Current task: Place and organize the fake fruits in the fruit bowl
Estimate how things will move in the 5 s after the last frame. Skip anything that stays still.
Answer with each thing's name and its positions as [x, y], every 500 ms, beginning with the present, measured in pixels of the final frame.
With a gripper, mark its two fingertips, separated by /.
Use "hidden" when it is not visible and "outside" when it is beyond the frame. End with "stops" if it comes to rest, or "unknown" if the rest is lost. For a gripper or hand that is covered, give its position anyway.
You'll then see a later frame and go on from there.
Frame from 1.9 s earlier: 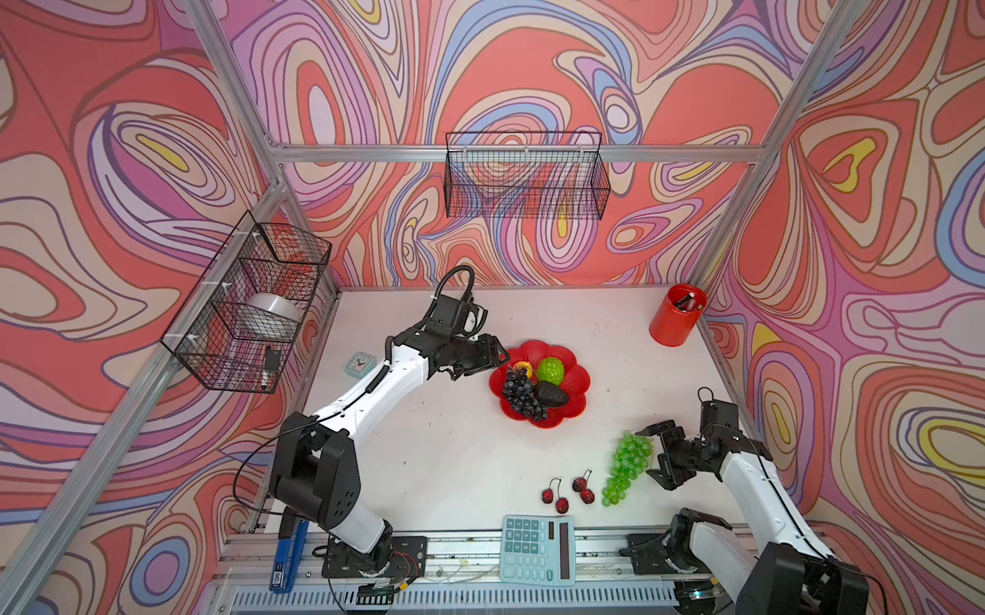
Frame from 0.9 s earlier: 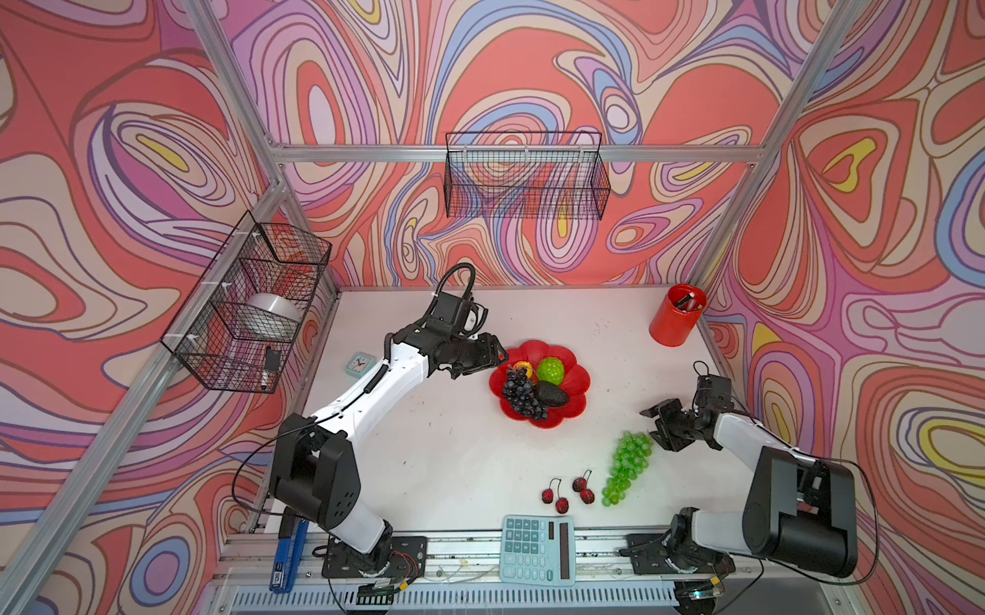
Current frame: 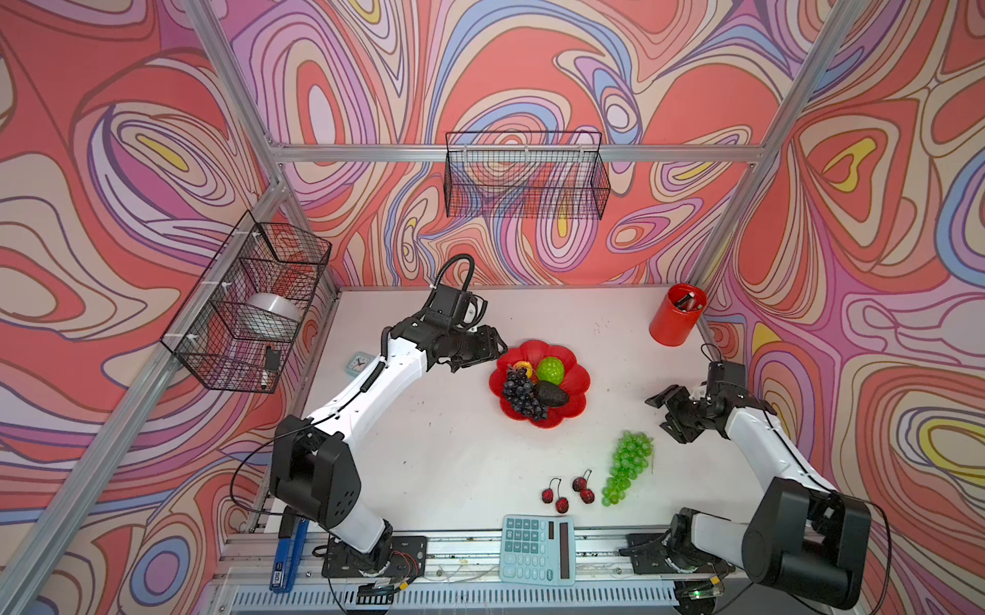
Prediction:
green grape bunch: [626, 466] [626, 466] [626, 465] [628, 463] [628, 463] [628, 463] [628, 461] [645, 429] [636, 391] [623, 352] [596, 357]
robot's right gripper: [647, 402]/[661, 426] [642, 431]/[654, 464] [638, 427]/[645, 461] [640, 417]/[647, 439] [639, 419]/[644, 432] [640, 425]/[642, 430] [640, 425]/[641, 426] [653, 387]/[653, 387] [652, 350]/[652, 351] [627, 309]/[627, 310] [586, 324]/[586, 324]

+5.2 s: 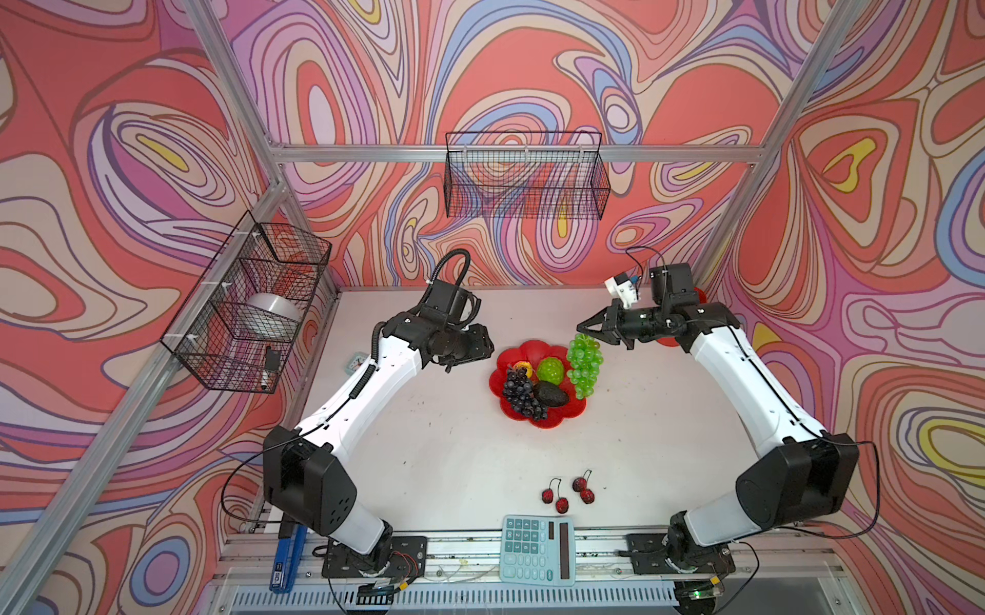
green grape bunch: [583, 363] [571, 371] [565, 380] [561, 387] [565, 384] stops
robot's right gripper: [578, 328]/[578, 328] [566, 337]/[566, 337] [553, 347]/[553, 347] [549, 362]/[549, 363] [559, 358]/[560, 359] [561, 349]/[561, 349] [549, 353]/[549, 353] [533, 367]/[534, 367] [546, 359]/[546, 359] stops

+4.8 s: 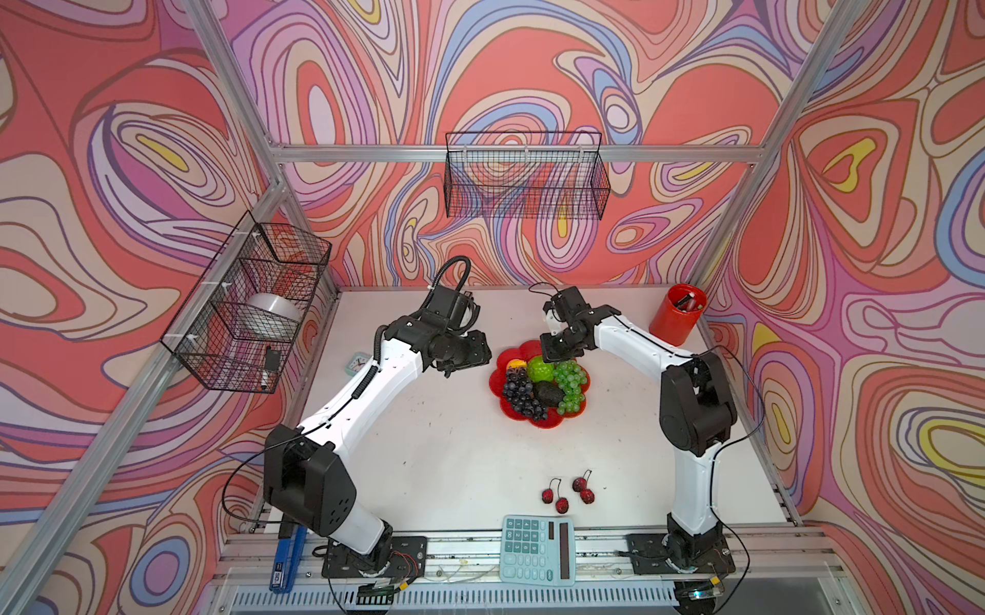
pair of red cherries: [556, 498] [556, 498] [556, 498] [556, 498] [556, 498] [556, 498] [556, 498] [549, 496] [539, 491] [540, 434] [546, 394]
robot's left gripper: [470, 360]/[491, 355] [471, 355]/[495, 350] [487, 375]/[511, 372] [531, 433]/[553, 439] [548, 477]/[571, 485] [553, 471]/[573, 479] [549, 477]/[565, 484] [549, 480]/[555, 483] [547, 479]/[547, 479] [542, 415]/[542, 415] [550, 368]/[550, 368]
robot's right gripper: [544, 356]/[545, 356] [536, 340]/[555, 337] [550, 333]/[571, 328] [567, 367]/[585, 365] [579, 384]/[598, 383] [591, 387]/[611, 387] [600, 392]/[620, 394] [597, 389]/[616, 392] [592, 389]/[610, 391] [584, 369]/[602, 371] [586, 380]/[604, 382]

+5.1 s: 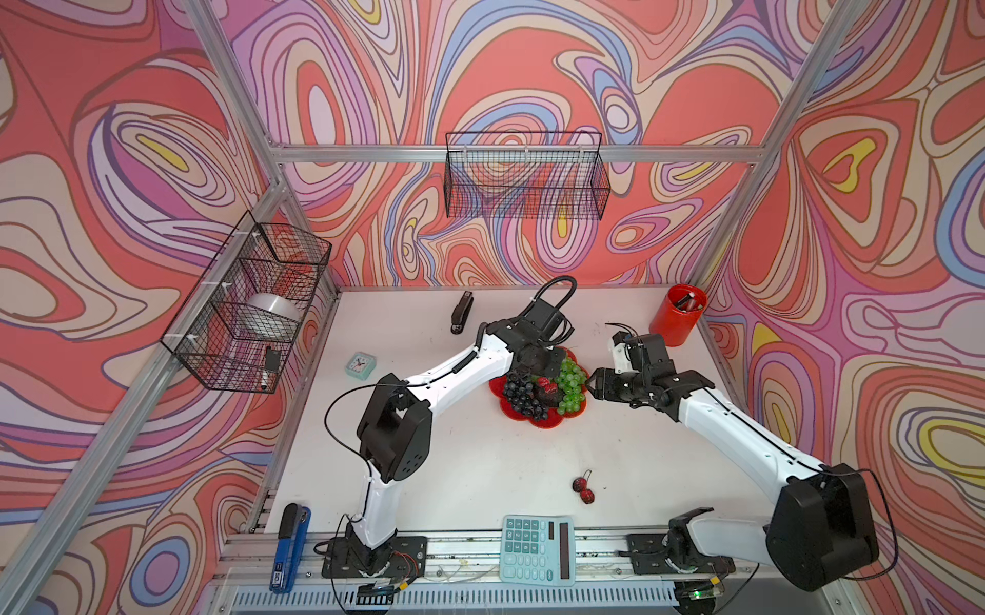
pair of red cherries: [583, 489] [583, 489] [583, 489] [583, 489] [583, 489] [583, 489] [583, 489] [582, 484] [576, 461] [565, 422] [555, 379]
robot's left gripper: [554, 367]/[554, 367] [560, 374]/[560, 374] [555, 381]/[555, 381] [549, 383]/[555, 384] [542, 369]/[561, 372] [517, 370]/[539, 374] [513, 376]/[535, 379] [512, 378]/[534, 380] [509, 379]/[531, 381] [488, 384]/[510, 384] [471, 385]/[498, 383]
robot's right gripper: [586, 384]/[603, 386] [586, 390]/[603, 392] [586, 393]/[604, 395] [586, 393]/[604, 396] [582, 404]/[602, 406] [576, 448]/[599, 452] [574, 470]/[588, 472] [578, 469]/[579, 469] [577, 456]/[577, 456] [563, 385]/[564, 385] [551, 353]/[552, 353]

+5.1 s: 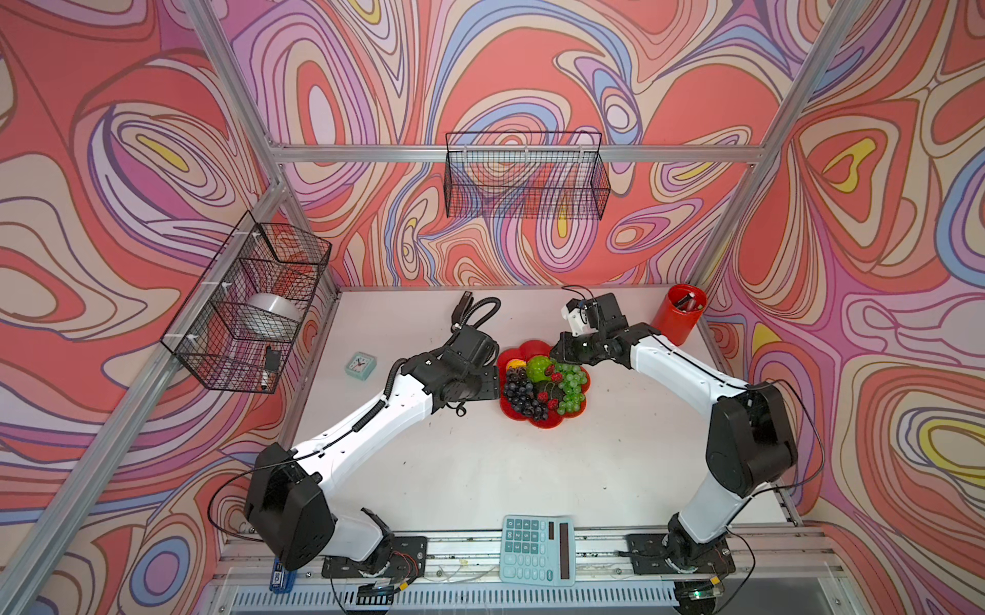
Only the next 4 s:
robot's left gripper: [469, 386]/[496, 384] [468, 386]/[494, 384] [467, 387]/[494, 385] [463, 389]/[494, 386] [425, 362]/[464, 355] [385, 381]/[424, 379] [369, 374]/[406, 369] stops
robot's right gripper: [550, 353]/[551, 353] [549, 354]/[550, 354] [547, 355]/[549, 356] [544, 347]/[553, 348] [555, 310]/[588, 307] [635, 336]/[672, 340] [627, 360]/[662, 365] [626, 357]/[661, 361] [620, 355]/[654, 357]

